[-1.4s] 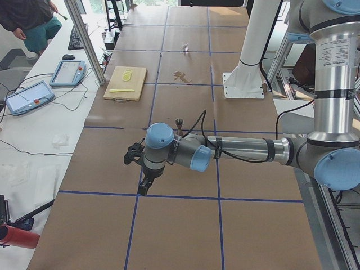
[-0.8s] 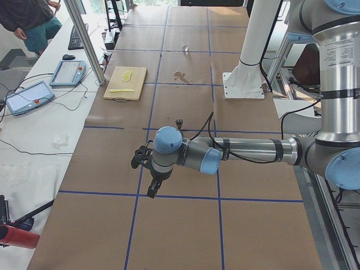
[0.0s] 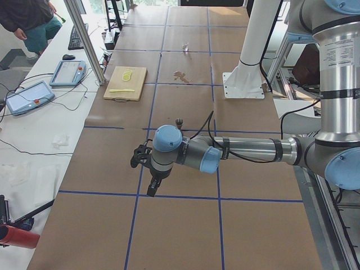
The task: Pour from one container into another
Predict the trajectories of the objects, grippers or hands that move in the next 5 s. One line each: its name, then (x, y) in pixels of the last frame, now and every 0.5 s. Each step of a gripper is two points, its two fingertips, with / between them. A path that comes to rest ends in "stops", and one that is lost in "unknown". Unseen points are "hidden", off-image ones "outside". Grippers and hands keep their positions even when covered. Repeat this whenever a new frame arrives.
thin green-tipped stick: (59, 17) (61, 12) (62, 10) (62, 11) (62, 11) (62, 11) (62, 10) stops
robot's left gripper: (153, 193)/(161, 175) (149, 190)/(156, 171) (146, 188)/(153, 169) (144, 187)/(152, 168) (142, 185)/(150, 166) (142, 186)/(150, 167) (143, 185)/(150, 166) (147, 187)/(154, 168) (152, 192)/(160, 173) (153, 195)/(161, 176) (154, 198)/(161, 178)
robot's right gripper: (188, 6)/(188, 2) (187, 6)/(188, 2) (185, 5)/(186, 2) (182, 6)/(183, 2) stops

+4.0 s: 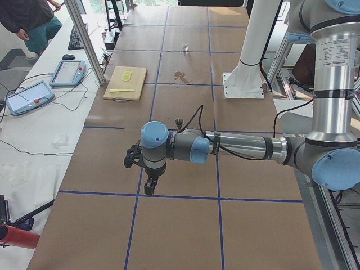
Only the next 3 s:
thin green-tipped stick: (60, 6) (61, 7) (62, 8) (62, 9) (62, 9) (62, 7) (69, 8)

